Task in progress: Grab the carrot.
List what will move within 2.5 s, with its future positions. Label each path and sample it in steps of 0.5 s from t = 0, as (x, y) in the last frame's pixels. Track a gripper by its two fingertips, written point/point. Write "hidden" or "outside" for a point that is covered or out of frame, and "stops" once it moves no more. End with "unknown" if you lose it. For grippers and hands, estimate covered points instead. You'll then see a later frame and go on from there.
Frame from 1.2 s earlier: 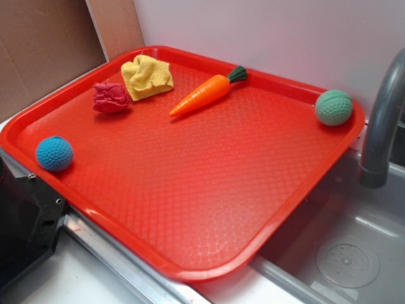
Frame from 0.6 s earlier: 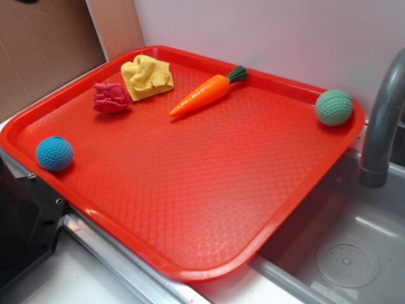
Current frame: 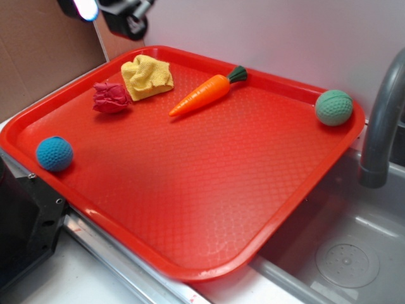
orange toy carrot: (208, 91) (208, 91) (208, 91) (209, 92) (209, 94) (185, 75)
robot's right gripper: (100, 23)/(139, 36) (149, 50)/(188, 61) (182, 83)/(217, 93) (197, 93)/(229, 104) (203, 98)/(227, 106) (174, 78)/(201, 87)

